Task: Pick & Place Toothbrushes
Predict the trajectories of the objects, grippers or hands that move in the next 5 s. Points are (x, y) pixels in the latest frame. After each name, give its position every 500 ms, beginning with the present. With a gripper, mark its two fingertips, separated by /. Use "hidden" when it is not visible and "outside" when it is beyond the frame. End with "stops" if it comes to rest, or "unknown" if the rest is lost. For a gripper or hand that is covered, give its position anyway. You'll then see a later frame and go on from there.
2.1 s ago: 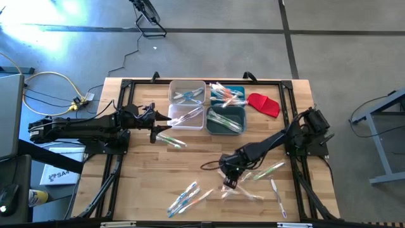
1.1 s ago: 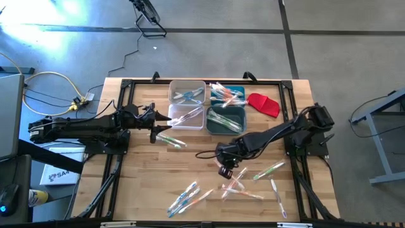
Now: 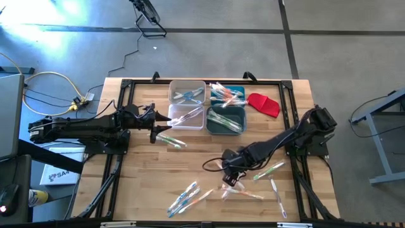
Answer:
wrapped orange toothbrush: (230, 175) (230, 175) (231, 175) (232, 175) (232, 174) (232, 173) (230, 168) (225, 142) (225, 115) (228, 95) (225, 88)
robot's right gripper: (228, 173)/(232, 168) (228, 175)/(231, 169) (229, 176)/(232, 170) (229, 173)/(232, 168) (230, 171)/(230, 170) (230, 170)/(230, 170) (227, 165)/(227, 165) (227, 144)/(227, 143) (226, 116)/(226, 115) (229, 94)/(229, 93) (227, 87)/(227, 87)

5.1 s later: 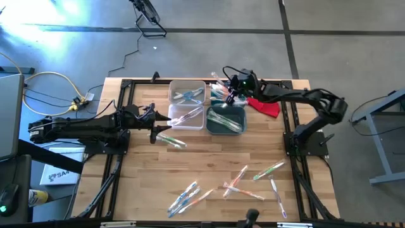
robot's right gripper: (225, 86)/(225, 86) (226, 87)/(226, 87) (228, 90)/(228, 90) (228, 91)/(228, 91) (228, 92)/(230, 88) (226, 89)/(227, 86) (219, 102)/(220, 99) (220, 138)/(220, 135) (231, 158)/(231, 155) (251, 168)/(252, 165) (259, 171)/(261, 168)

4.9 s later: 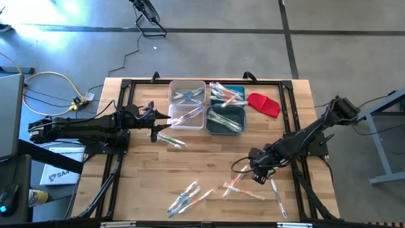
wrapped green toothbrush: (269, 170) hidden hidden (269, 170) (269, 170) (267, 168) (265, 166) (260, 160) (250, 149) (239, 137) (228, 124)
robot's right gripper: (258, 170)/(259, 167) (261, 173)/(262, 171) (263, 178)/(265, 171) (264, 178)/(265, 170) (264, 177)/(264, 173) (264, 175)/(264, 174) (261, 166)/(261, 166) (257, 159)/(257, 159) (247, 147)/(247, 146) (231, 128)/(231, 128) (222, 118)/(222, 118)

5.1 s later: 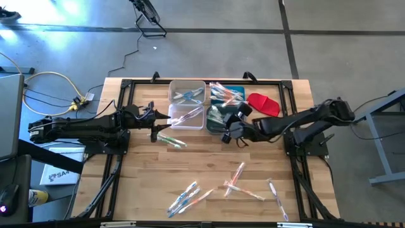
robot's right gripper: (222, 117)/(222, 116) (224, 113)/(225, 113) (224, 118)/(224, 117) (223, 120)/(223, 120) (223, 121)/(223, 120) (222, 121)/(223, 117) (222, 126)/(223, 122) (224, 145)/(224, 141) (228, 162)/(228, 159) (228, 168)/(228, 164) (229, 171)/(229, 168)

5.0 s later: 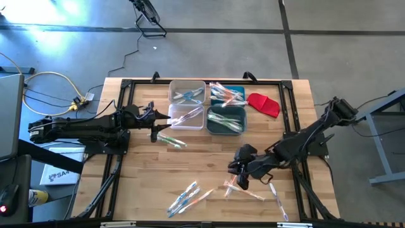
wrapped orange toothbrush: (244, 192) (244, 192) (244, 192) (244, 192) (244, 192) (244, 192) (244, 191) (244, 189) (243, 178) (240, 152) (231, 119)
robot's right gripper: (229, 171)/(230, 168) (241, 184)/(242, 181) (241, 184)/(243, 180) (244, 189)/(245, 182) (241, 194)/(242, 188) (242, 191)/(242, 188) (242, 190)/(242, 189) (242, 191)/(242, 189) (237, 181)/(237, 180) (231, 147)/(231, 146) (223, 117)/(224, 116)

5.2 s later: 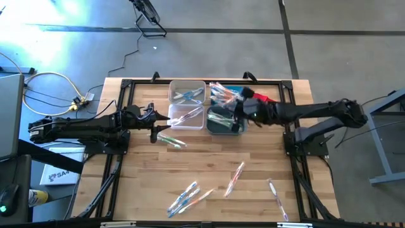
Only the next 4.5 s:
wrapped orange toothbrush: (227, 106) (227, 100) (227, 94) stops
robot's right gripper: (224, 107)/(224, 106) (225, 96)/(225, 95) (226, 91)/(226, 90) (226, 92)/(226, 91) (226, 93)/(227, 92) (226, 95)/(227, 91) (227, 94)/(228, 90) (233, 93)/(233, 90) (231, 102)/(233, 100) (234, 131)/(235, 129)

